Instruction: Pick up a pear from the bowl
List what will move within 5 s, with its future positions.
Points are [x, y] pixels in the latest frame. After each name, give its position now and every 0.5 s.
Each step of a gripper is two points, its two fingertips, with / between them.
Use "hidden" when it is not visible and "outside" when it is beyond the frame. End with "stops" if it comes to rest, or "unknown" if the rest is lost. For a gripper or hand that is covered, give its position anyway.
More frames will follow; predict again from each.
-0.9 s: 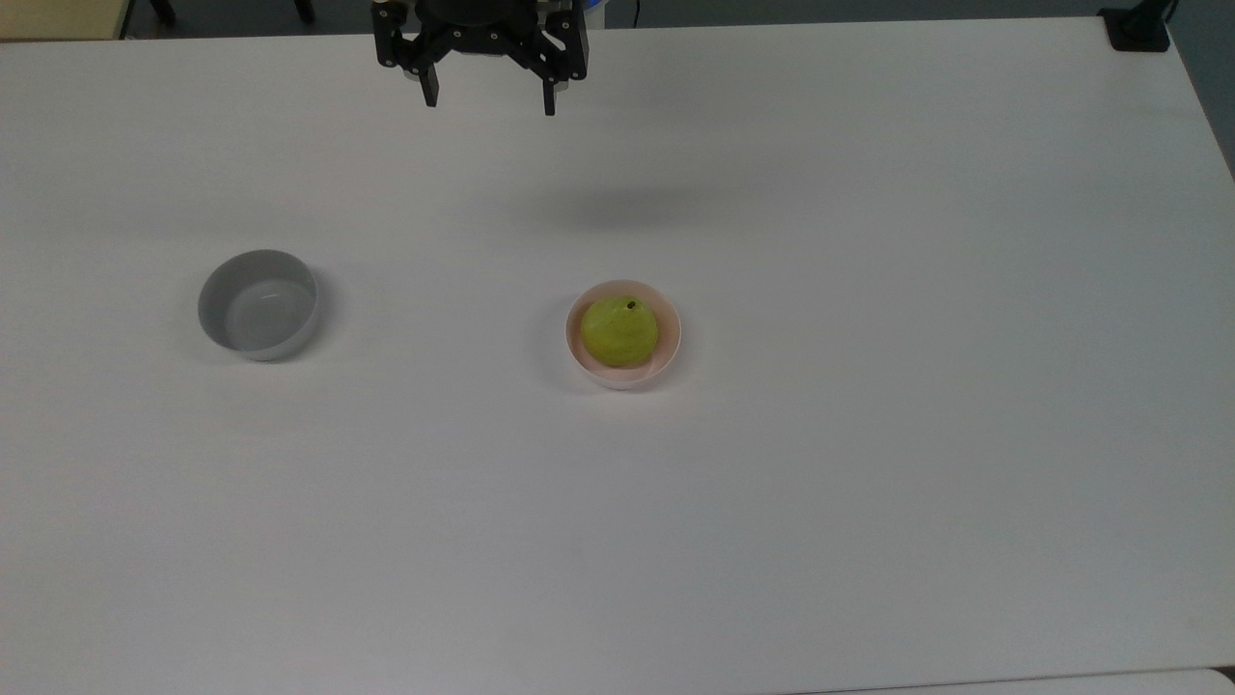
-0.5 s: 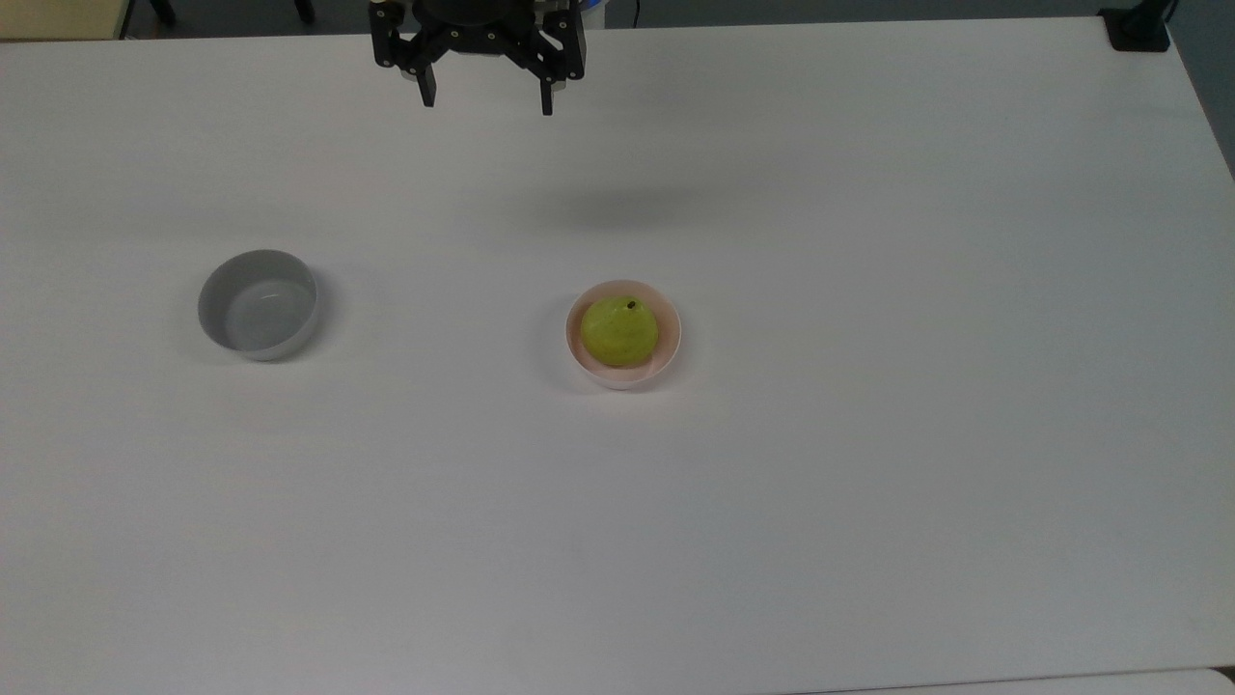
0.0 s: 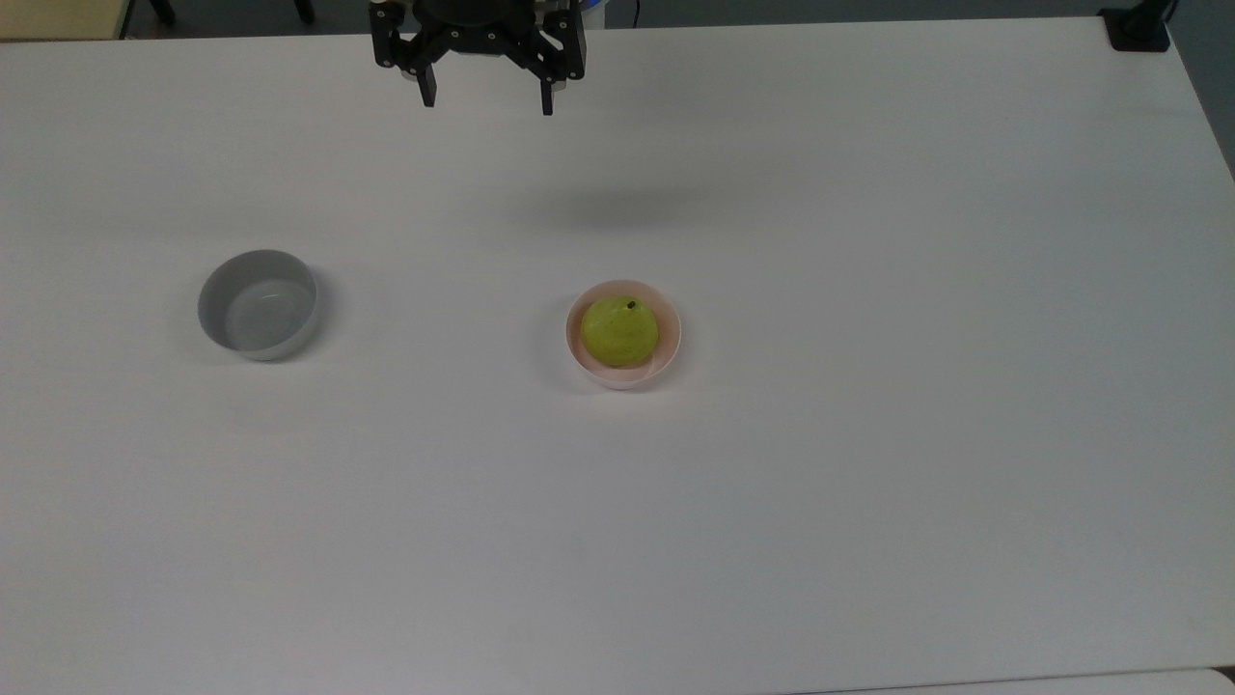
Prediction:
green pear: [619, 330] [619, 330] [619, 330] [619, 330] [619, 330] [619, 330] [619, 330] [621, 330] [624, 326] [631, 314] [610, 273]
black robot gripper: [428, 104]/[546, 114] [467, 129]/[583, 133] [534, 199]/[643, 203] [572, 275]/[671, 278] [578, 312]/[669, 313] [580, 324]/[665, 324] [583, 333]/[663, 333] [587, 336]/[661, 336] [590, 332]/[663, 332] [594, 320]/[671, 319] [570, 274]/[653, 278]

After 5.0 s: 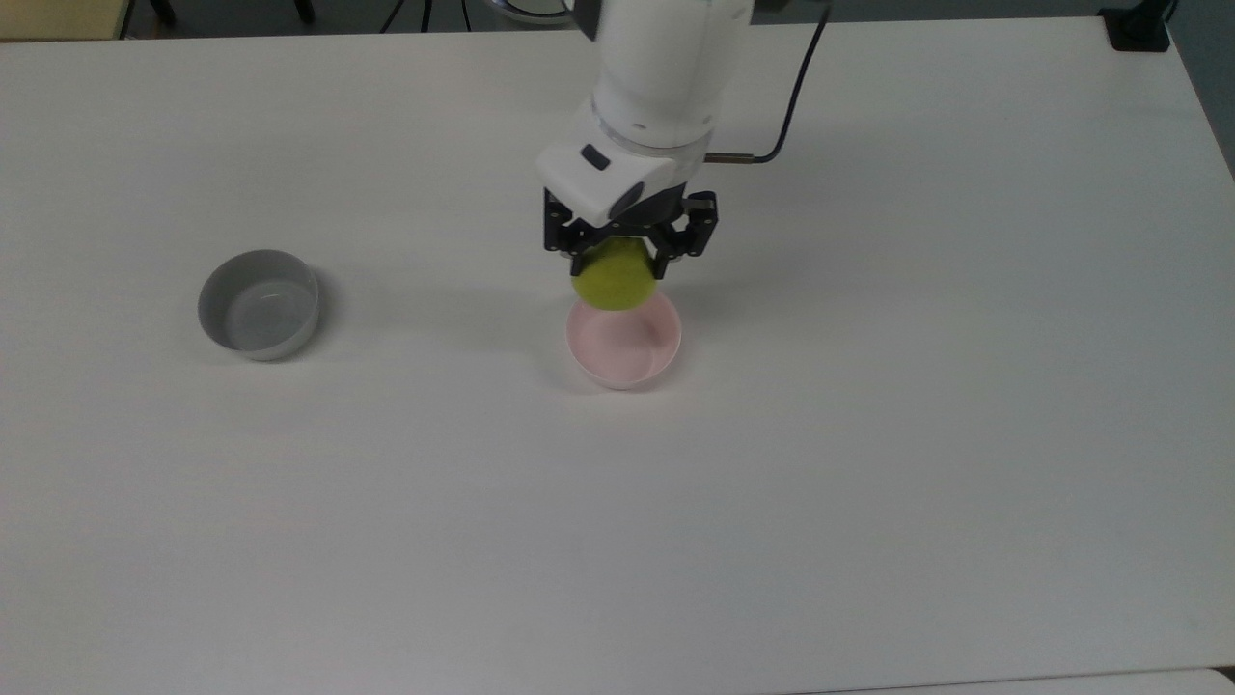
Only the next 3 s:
green pear: [616, 272] [488, 280] [470, 308] [465, 334] [463, 346] stops
black robot gripper: [575, 274]/[658, 278] [446, 280]/[531, 289] [430, 307]/[512, 317] [426, 333]/[504, 342] [422, 344]/[500, 352] [409, 341]/[503, 352] [412, 273]/[519, 289]

